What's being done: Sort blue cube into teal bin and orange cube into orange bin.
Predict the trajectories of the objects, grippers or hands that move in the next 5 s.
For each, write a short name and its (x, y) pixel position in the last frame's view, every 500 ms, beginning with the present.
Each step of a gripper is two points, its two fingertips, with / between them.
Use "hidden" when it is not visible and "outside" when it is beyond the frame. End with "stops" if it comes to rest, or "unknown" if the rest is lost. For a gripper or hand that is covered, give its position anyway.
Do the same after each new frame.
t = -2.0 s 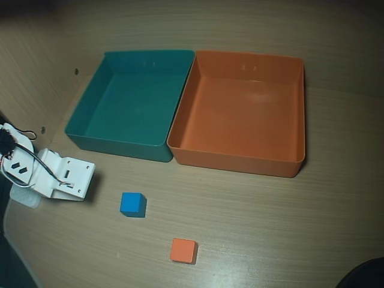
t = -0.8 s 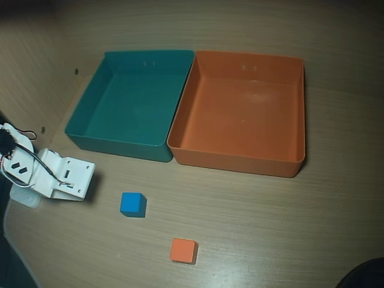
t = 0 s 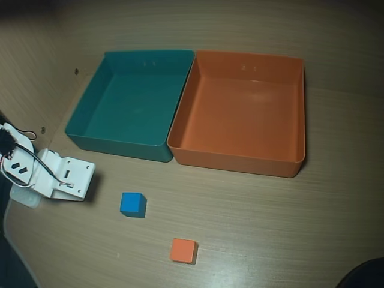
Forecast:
blue cube: (133, 205) (133, 205) (133, 205) (133, 205) (133, 205) (133, 205) (133, 205) (133, 205) hidden (135, 212) (135, 189)
gripper: (84, 201)/(84, 200) (84, 201)/(84, 200) (84, 201)/(84, 200) (83, 201)/(84, 198) (85, 190)/(97, 165) (123, 201)/(131, 173) (123, 216)/(129, 189) (128, 218)/(133, 191) (136, 224)/(140, 199) (135, 225)/(137, 211) (137, 212)/(140, 196)

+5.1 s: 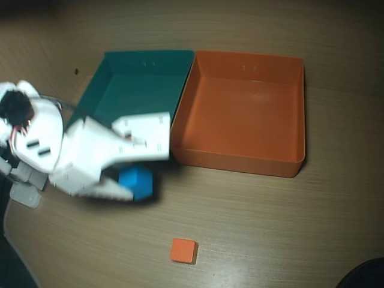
blue cube: (136, 183) (138, 146) (141, 109) (142, 106) (141, 114) stops
gripper: (138, 191)/(141, 175) (146, 95)/(141, 87) (148, 104)/(141, 99) (148, 110)/(141, 104) (150, 109)/(139, 99) (146, 93)/(146, 93) (126, 210)/(126, 209) (170, 264)/(179, 237) (189, 282)/(202, 246) (189, 280)/(200, 246) (191, 279)/(196, 263)

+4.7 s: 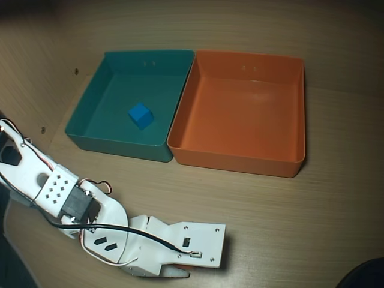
orange cube: (184, 253) (184, 262) (197, 177) (203, 126) (208, 87) (213, 95) (218, 102) (220, 106) stops
gripper: (191, 279)/(198, 259) (193, 277)/(198, 262) (212, 195)/(217, 174) (217, 96)/(215, 81) (230, 97)/(226, 84) (213, 104)/(209, 93) (230, 109)/(227, 97) (234, 110)/(231, 98) (235, 107)/(229, 86) (231, 80)/(230, 75) (217, 75)/(217, 75)

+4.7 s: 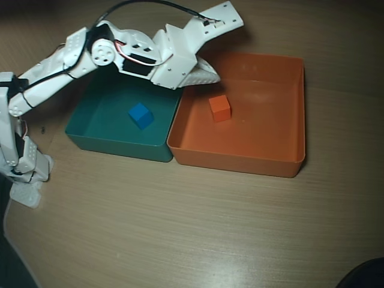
gripper: (221, 76)/(221, 75) (217, 84)/(217, 83) (141, 191)/(141, 190) (88, 204)/(88, 204) (94, 202)/(95, 201) (77, 202)/(78, 201) stops

